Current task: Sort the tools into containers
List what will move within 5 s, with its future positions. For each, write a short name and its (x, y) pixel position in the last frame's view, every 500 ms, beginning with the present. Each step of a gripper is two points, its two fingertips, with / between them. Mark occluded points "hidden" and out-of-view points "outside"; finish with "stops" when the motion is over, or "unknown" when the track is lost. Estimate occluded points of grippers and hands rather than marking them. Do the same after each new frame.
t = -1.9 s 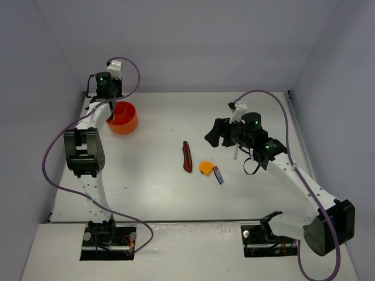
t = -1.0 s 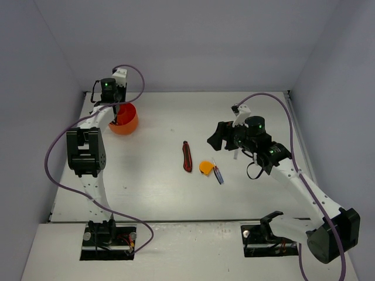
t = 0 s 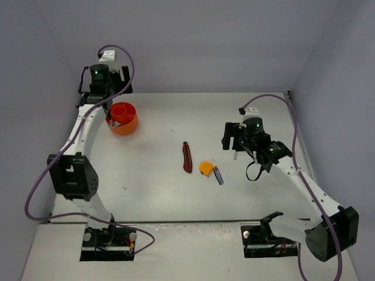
clear-handled screwdriver: (237, 147) (237, 147) (237, 147) (237, 147) (224, 135) (204, 127) (200, 127) (200, 126) (200, 125) (196, 123) (144, 99)
robot's left gripper: (113, 85)/(131, 83) (142, 125)/(160, 125) (146, 134)/(163, 133) (149, 131)/(166, 129) (163, 121)/(179, 119) (184, 116)/(195, 113) (195, 119)/(204, 116) (198, 118)/(202, 116) (198, 119)/(203, 117) (199, 120)/(201, 119) (149, 99)/(151, 98)
robot's right gripper: (223, 140)/(240, 140) (233, 143)/(246, 146) (232, 148)/(242, 151) (235, 150)/(237, 151) (224, 136)/(227, 136) (202, 132)/(204, 131) (199, 130)/(201, 129) (199, 130)/(201, 128) (199, 128)/(201, 127) (198, 128)/(202, 126) (197, 130)/(212, 124)

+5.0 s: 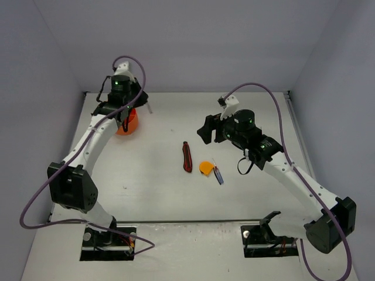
clear-handled screwdriver: (145, 99) (129, 94) (128, 101) (127, 107) (126, 109) hidden hidden hidden (124, 107) stops
blue-handled screwdriver: (261, 138) hidden hidden hidden (261, 138) (261, 138) (258, 137) (230, 126) (203, 121) (189, 118) (182, 113)
robot's left gripper: (144, 96)/(146, 95) (126, 89)/(128, 88) (125, 99)/(127, 98) (124, 105)/(130, 103) (121, 101)/(134, 95) (146, 117)/(160, 115) (150, 129)/(165, 128) (159, 124)/(174, 123) (177, 119)/(191, 117) (185, 115)/(196, 113) (190, 114)/(193, 113)
robot's right gripper: (198, 130)/(212, 125) (210, 136)/(225, 132) (216, 140)/(232, 137) (227, 140)/(244, 140) (256, 133)/(273, 139) (260, 139)/(271, 144) (259, 141)/(265, 143) (242, 137)/(245, 137) (197, 124)/(200, 123) (192, 124)/(195, 123) (188, 125)/(196, 122)

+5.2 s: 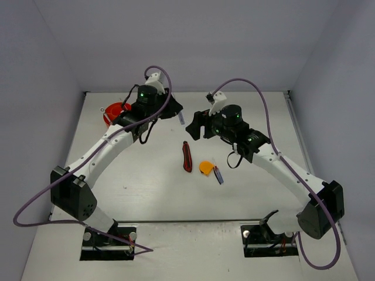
blue-handled screwdriver: (179, 111) (152, 105) (127, 101) (127, 108) (128, 112) hidden (128, 113) hidden hidden hidden hidden
blue and red screwdriver: (218, 172) (218, 172) (218, 172) (218, 172) (218, 172) (218, 172) (218, 172) (218, 172) (218, 172) (219, 171) (216, 153)
robot's left gripper: (177, 107)/(180, 106) (127, 91)/(130, 90) (124, 96)/(127, 95) (124, 106)/(127, 105) (125, 111)/(128, 110) (119, 116)/(129, 115) (113, 108)/(127, 107) (140, 122)/(157, 122) (146, 130)/(163, 130) (147, 130)/(163, 130) (161, 130)/(176, 128)
robot's right gripper: (186, 128)/(201, 122) (204, 134)/(220, 130) (211, 139)/(228, 136) (212, 140)/(229, 137) (213, 143)/(229, 140) (213, 144)/(230, 142) (211, 150)/(226, 148) (215, 168)/(225, 167) (219, 173)/(223, 173) (219, 174)/(222, 174) (218, 158)/(221, 157)

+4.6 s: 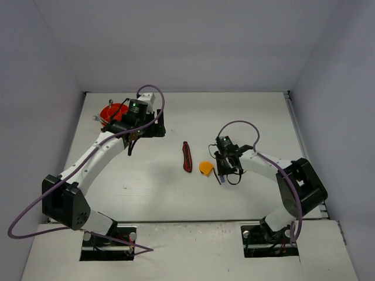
blue and red screwdriver: (220, 171) (215, 147) (212, 135) (210, 134) (206, 132) (161, 112) (128, 105) hidden hidden hidden hidden
robot's left gripper: (148, 131)/(164, 131) (170, 128)/(185, 125) (198, 126)/(211, 125) (207, 130)/(213, 129) (208, 129)/(211, 129) (152, 106)/(156, 107) (127, 99)/(130, 101) (126, 108)/(129, 109) (123, 112)/(131, 115) (115, 100)/(130, 103) (131, 125)/(145, 126)
robot's right gripper: (219, 174)/(223, 173) (215, 144)/(218, 144) (210, 138)/(213, 138) (208, 137)/(211, 137) (204, 139)/(216, 136) (201, 138)/(218, 135) (204, 139)/(220, 135) (207, 137)/(224, 134) (207, 139)/(223, 136) (203, 154)/(219, 149) (198, 169)/(215, 161)

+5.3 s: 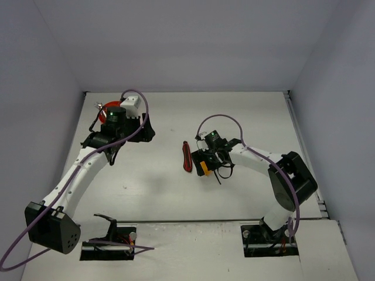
yellow tape measure: (206, 168) (206, 168) (203, 169) (200, 166) (195, 158) (191, 150) (190, 148) (189, 147) (171, 129) (130, 102) (119, 99)
robot's left gripper: (140, 132)/(154, 133) (144, 137)/(158, 137) (146, 139)/(160, 139) (149, 141)/(162, 141) (162, 134)/(174, 132) (182, 144)/(192, 141) (187, 148)/(196, 146) (190, 148)/(193, 147) (168, 130)/(172, 129) (118, 90)/(123, 89) (117, 101)/(121, 100)
robot's right gripper: (198, 174)/(216, 166) (200, 174)/(217, 165) (197, 175)/(209, 167) (196, 176)/(206, 169) (190, 157)/(200, 148) (186, 154)/(196, 143) (186, 154)/(196, 143) (186, 154)/(196, 143) (186, 151)/(204, 135) (194, 152)/(214, 140) (195, 152)/(216, 140)

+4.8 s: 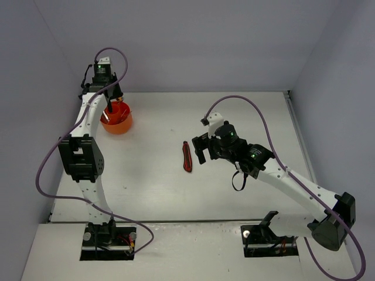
yellow tape measure: (118, 97) (120, 104) (122, 106) (124, 109) (125, 110) (125, 111) (125, 111) (125, 111) hidden hidden hidden
red and black utility knife: (187, 157) (187, 157) (187, 157) (187, 157) (187, 157) (187, 157) (187, 157) (187, 154) (185, 131) stops
robot's left gripper: (115, 95)/(120, 94) (118, 103)/(122, 102) (119, 105)/(124, 104) (118, 107)/(126, 105) (108, 91)/(125, 88) (125, 138)/(142, 136) (126, 140)/(142, 138) (137, 136)/(152, 134) (158, 122)/(170, 118) (173, 117)/(183, 113) (168, 115)/(180, 112)
robot's right gripper: (195, 152)/(216, 140) (195, 153)/(215, 142) (195, 153)/(215, 142) (194, 154)/(214, 143) (186, 158)/(206, 151) (180, 160)/(197, 155) (182, 156)/(192, 154) (184, 154)/(190, 151) (180, 129)/(186, 125) (180, 136)/(185, 131) (180, 133)/(186, 128)

